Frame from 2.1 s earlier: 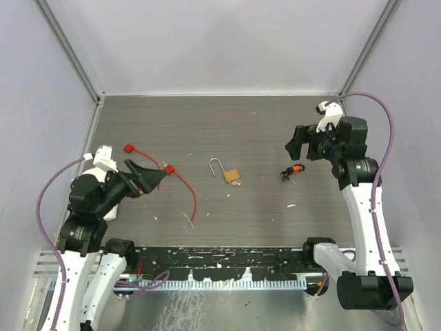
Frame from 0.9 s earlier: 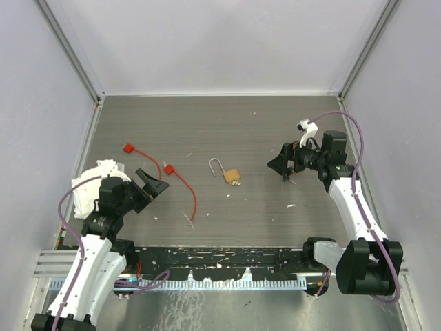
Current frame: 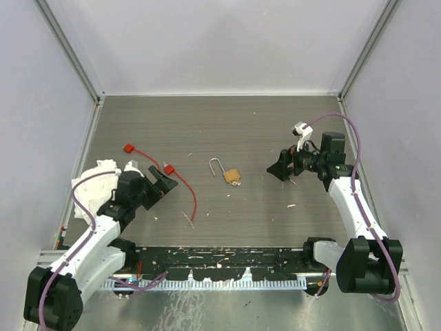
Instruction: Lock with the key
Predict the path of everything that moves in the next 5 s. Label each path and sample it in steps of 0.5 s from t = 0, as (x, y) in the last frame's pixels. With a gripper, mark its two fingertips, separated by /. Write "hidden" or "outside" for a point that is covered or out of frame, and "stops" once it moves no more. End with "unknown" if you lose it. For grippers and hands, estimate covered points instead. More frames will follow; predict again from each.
red cable lock: (185, 188) (185, 188) (185, 188) (185, 188) (185, 188) (185, 188) (184, 188) (184, 188) (187, 190) (201, 193) (213, 200)
small silver key: (165, 164) hidden hidden hidden hidden hidden hidden hidden hidden (204, 162) (228, 180)
robot's left gripper: (161, 196)/(176, 183) (160, 191)/(179, 180) (163, 186)/(186, 180) (165, 179)/(187, 172) (163, 174)/(179, 167) (164, 171)/(176, 165) (165, 172)/(176, 166) (169, 170)/(175, 166) (177, 164)/(184, 162) (201, 167)/(208, 169) (227, 179)/(231, 186)
robot's right gripper: (268, 169)/(283, 158) (268, 171)/(283, 160) (268, 171)/(283, 160) (268, 171)/(283, 160) (268, 171)/(282, 160) (268, 171)/(282, 160) (268, 171)/(282, 160) (268, 171)/(282, 160) (266, 173)/(279, 161) (263, 174)/(272, 163) (254, 171)/(261, 160)

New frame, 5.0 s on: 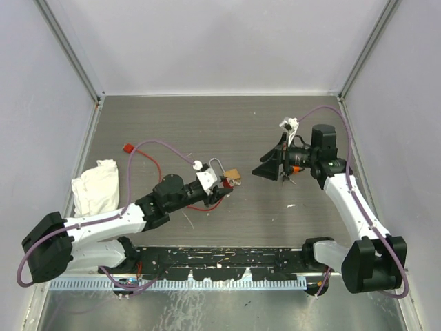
small silver key: (230, 182) (234, 188) (236, 191) (236, 192) hidden hidden (227, 192) (228, 192) hidden hidden hidden
robot's left gripper: (228, 179)/(232, 187) (232, 187)/(234, 195) (233, 190)/(235, 198) (234, 191)/(236, 200) (232, 189)/(235, 198) (228, 188)/(232, 196) (222, 190)/(227, 198) (225, 189)/(230, 196) (225, 194)/(228, 202) (229, 192)/(233, 201) (231, 189)/(234, 197)
robot's right gripper: (252, 171)/(259, 160) (245, 188)/(248, 172) (239, 191)/(240, 179) (236, 191)/(237, 185) (235, 189)/(235, 189) (232, 190)/(234, 187) (243, 194)/(247, 179) (247, 204)/(249, 188) (238, 196)/(244, 184) (229, 197)/(238, 186) (228, 194)/(233, 190)

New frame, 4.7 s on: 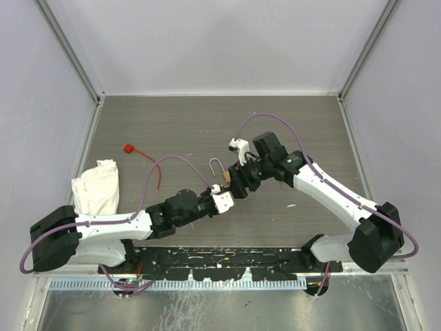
small silver key: hidden hidden hidden hidden hidden hidden hidden (235, 188) (236, 181) (236, 176) hidden
robot's left gripper: (230, 190)/(234, 198) (231, 188)/(235, 196) (221, 184)/(233, 204) (219, 190)/(231, 212) (228, 187)/(237, 203) (232, 193)/(236, 200) (233, 192)/(238, 200) (228, 191)/(233, 198) (228, 182)/(235, 188) (231, 183)/(237, 188) (233, 182)/(240, 187)
robot's right gripper: (229, 196)/(237, 188) (229, 193)/(232, 190) (231, 192)/(234, 189) (234, 195)/(235, 191) (233, 198)/(234, 194) (233, 196)/(234, 193) (232, 196)/(234, 188) (242, 184)/(246, 174) (238, 195)/(240, 190) (232, 186)/(234, 182) (231, 183)/(233, 180)

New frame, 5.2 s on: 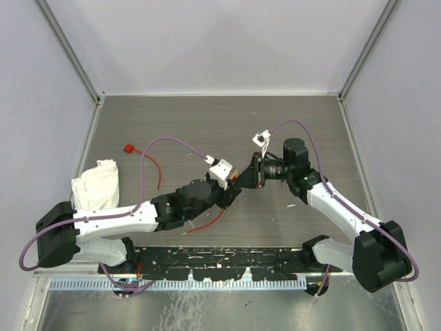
red cable lock: (216, 206) (228, 202) (240, 193) (246, 182) (245, 163) (241, 139) (237, 131) stops
robot's left gripper: (233, 183)/(239, 188) (213, 179)/(231, 196) (189, 197)/(199, 205) (199, 202)/(209, 204) (204, 194)/(212, 196) (196, 166)/(202, 166) (202, 147)/(206, 145) (203, 141)/(207, 139) (206, 131)/(209, 130) (204, 129)/(207, 128) (204, 128)/(205, 128)
robot's right gripper: (232, 183)/(233, 182) (241, 179)/(242, 177) (254, 171)/(255, 169) (263, 163)/(264, 161) (265, 142)/(266, 142) (268, 117)/(268, 119) (269, 112)/(269, 115) stops

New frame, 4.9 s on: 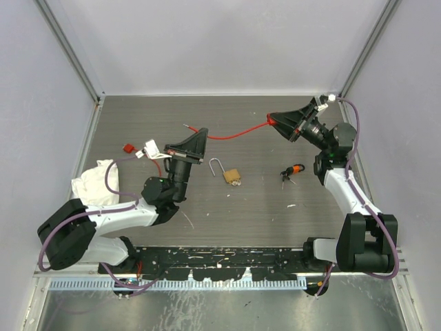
red cable lock: (236, 130) (240, 138) (244, 156) (241, 181) (242, 186) (244, 187) (245, 187) (245, 187) (245, 186) (243, 187) (236, 190)
small silver key: hidden hidden hidden (257, 158) (252, 162) (251, 162) (250, 163) (250, 163) (249, 163) (246, 165) (240, 171)
robot's left gripper: (204, 128)/(205, 128) (212, 129)/(213, 129) (231, 154)/(231, 155) (229, 182)/(229, 182) (234, 191)/(235, 191) (240, 194)/(240, 194) (241, 194)/(242, 194) (241, 193)/(241, 194) (241, 190)/(242, 190) (241, 188)/(242, 188) (235, 190)/(235, 191)
robot's right gripper: (271, 115)/(269, 118) (268, 116)/(268, 117) (257, 137)/(258, 135) (250, 166)/(250, 163) (245, 171)/(244, 168) (244, 171)/(243, 169) (243, 173)/(242, 170) (243, 172)/(242, 170) (243, 172)/(242, 170) (241, 174)/(241, 171) (236, 180)/(235, 176)

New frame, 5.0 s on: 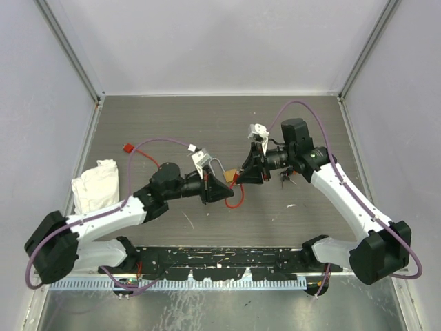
red cable lock: (236, 190) (233, 192) (234, 194) (233, 194) (232, 193) (230, 194) (226, 195) (225, 196) (225, 198) (225, 202) (229, 208)
small silver key: (240, 172) (240, 174) (241, 177) (240, 178) (238, 178) (237, 181) (235, 183) (235, 185) (235, 187) (236, 192) (242, 200)
robot's left gripper: (233, 190)/(233, 191) (232, 192)/(232, 192) (232, 195)/(232, 195) (231, 195)/(231, 196) (229, 193)/(229, 194) (227, 195)/(227, 196) (221, 197)/(221, 198) (221, 198)/(221, 199) (221, 199)/(222, 199) (221, 203)/(222, 204) (226, 210)/(226, 210)
robot's right gripper: (235, 181)/(235, 177) (235, 183)/(235, 179) (236, 187)/(236, 183) (237, 188)/(237, 184) (241, 195)/(241, 180) (246, 195)/(248, 176) (247, 178)/(249, 168) (239, 184)/(242, 179) (237, 186)/(239, 183) (238, 190)/(238, 190) (244, 198)/(244, 198)

